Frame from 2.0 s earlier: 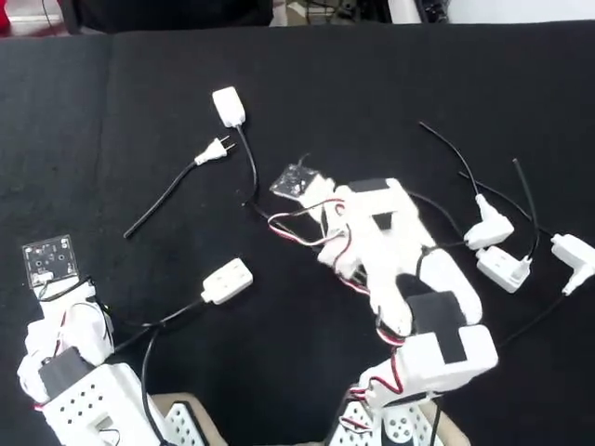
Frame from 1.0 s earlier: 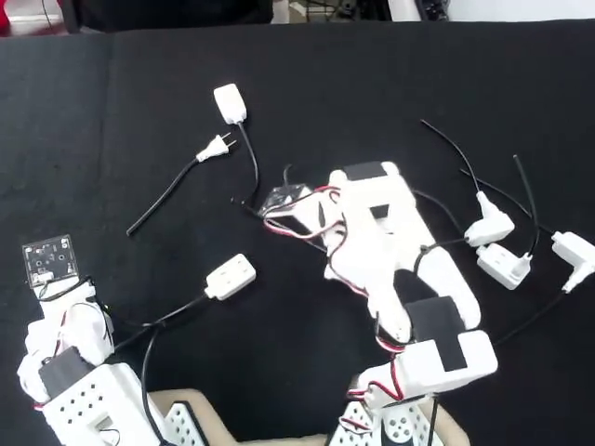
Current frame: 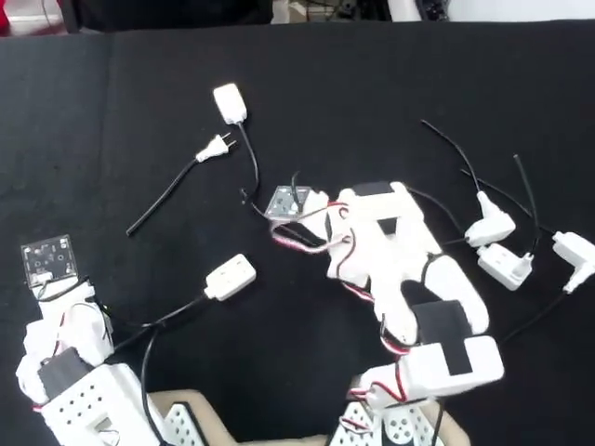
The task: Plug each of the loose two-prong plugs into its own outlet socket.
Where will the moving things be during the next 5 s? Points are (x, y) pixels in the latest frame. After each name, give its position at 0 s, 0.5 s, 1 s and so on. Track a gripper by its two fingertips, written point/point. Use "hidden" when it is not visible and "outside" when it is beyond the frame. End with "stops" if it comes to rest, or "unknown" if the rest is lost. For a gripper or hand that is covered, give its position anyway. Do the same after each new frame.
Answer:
white two-prong plug with black cord: hidden hidden (353, 269) (339, 276) (339, 284) (339, 285) (339, 285) (339, 285) (338, 288) stops
right gripper: (357, 274)/(363, 264) (353, 270)/(361, 261) (349, 266)/(358, 258) (335, 273)/(349, 265) (330, 278)/(350, 268) (326, 280)/(348, 268) (327, 281)/(348, 269) (328, 281)/(349, 271) (328, 283)/(347, 274) (328, 286)/(344, 278) (327, 284)/(340, 277)

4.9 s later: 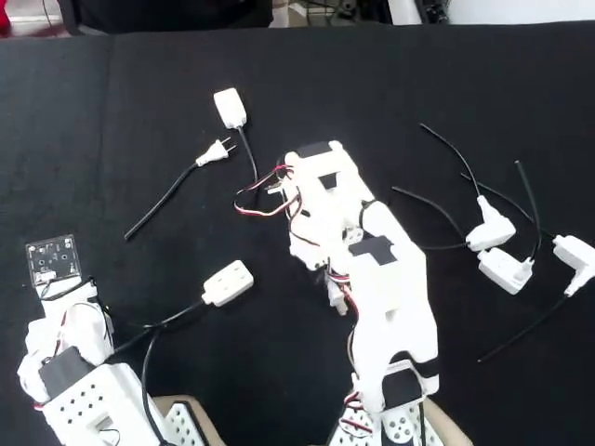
white two-prong plug with black cord: (336, 294) (332, 270) (304, 253) (254, 258) (243, 266) (245, 259) (240, 262) (237, 262) (238, 261) (238, 268) (238, 279)
right gripper: (328, 288)/(341, 282) (324, 266)/(337, 259) (294, 249)/(308, 241) (242, 251)/(260, 241) (231, 259)/(249, 249) (233, 253)/(251, 245) (228, 255)/(246, 246) (225, 255)/(243, 246) (226, 255)/(244, 246) (228, 264)/(245, 255) (229, 276)/(245, 267)

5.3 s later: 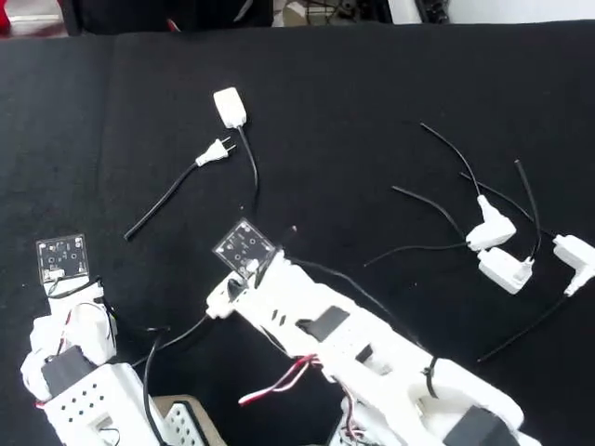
white two-prong plug with black cord: (237, 285) hidden hidden hidden hidden hidden (491, 273) stops
white outlet socket with black cord: (229, 295) (239, 282) (357, 257) (471, 280) stops
joined white plug and socket: (490, 227) (490, 227) (493, 226) (513, 221) stops
joined white plug and socket: (505, 269) (505, 269) (505, 269) (535, 282) stops
left gripper: (78, 325)/(89, 323) (78, 325)/(89, 323) (78, 325)/(89, 323) (78, 325)/(89, 323) (105, 260)/(135, 257) (132, 195)/(181, 191) (156, 153)/(214, 147) (173, 145)/(229, 137) (191, 138)/(244, 127) (206, 153)/(259, 156) (214, 176)/(262, 186)
right gripper: (230, 283)/(244, 275) (248, 273)/(262, 264) (368, 255)/(383, 248) (482, 272)/(502, 272) (454, 277)/(477, 271) (426, 281)/(452, 270) (401, 284)/(428, 271) (381, 286)/(407, 274) (362, 288)/(385, 278) stops

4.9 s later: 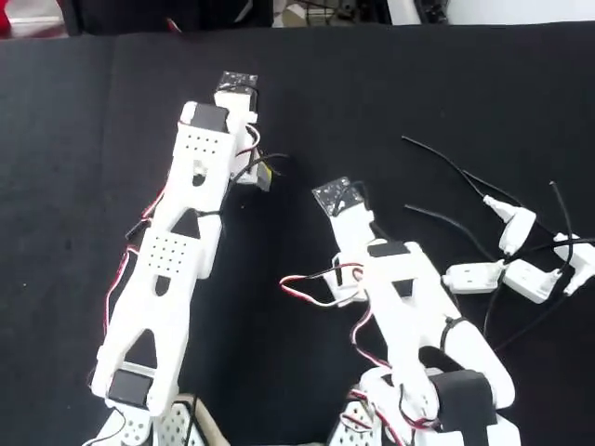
white outlet socket with black cord: hidden (230, 105) (229, 111) hidden hidden hidden (198, 249) hidden hidden hidden hidden
left gripper: (212, 177)/(266, 188) (223, 174)/(245, 180) (218, 189)/(228, 192) (194, 234)/(211, 243) (164, 283)/(193, 303) (148, 294)/(182, 319) (133, 305)/(170, 334) (146, 282)/(182, 311) (160, 260)/(195, 288) (169, 253)/(205, 281) (173, 251)/(200, 272)

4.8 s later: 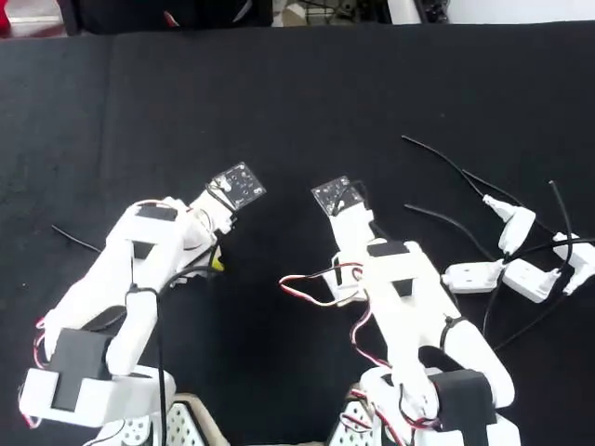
left gripper: (171, 253)/(206, 281) (177, 249)/(190, 259) (182, 283)/(192, 292) (195, 309)/(205, 318) (202, 320)/(227, 346) (193, 319)/(225, 348) (197, 325)/(227, 354) (200, 325)/(226, 352) (206, 328)/(225, 349) (212, 330)/(224, 345) (211, 325)/(225, 343)

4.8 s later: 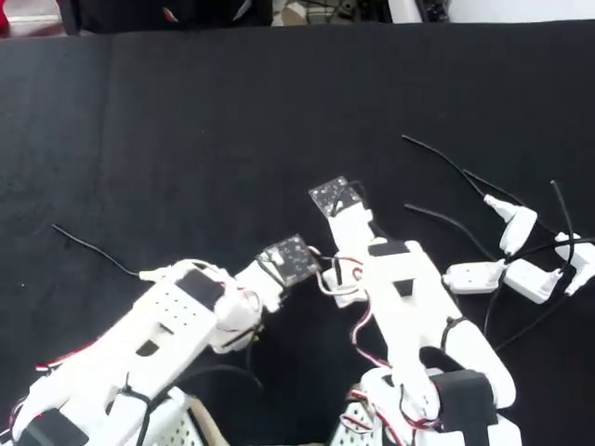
white outlet socket with black cord: (234, 330) (233, 327) (233, 324) hidden hidden hidden (224, 329) (219, 320) (220, 307) stops
left gripper: (212, 327)/(224, 342) (208, 323)/(226, 343) (205, 319)/(227, 345) (203, 320)/(228, 348) (201, 324)/(229, 353) (199, 329)/(230, 358) (194, 321)/(222, 349) (201, 321)/(215, 335) (200, 310)/(216, 325) (200, 308)/(219, 326) (199, 308)/(225, 332)

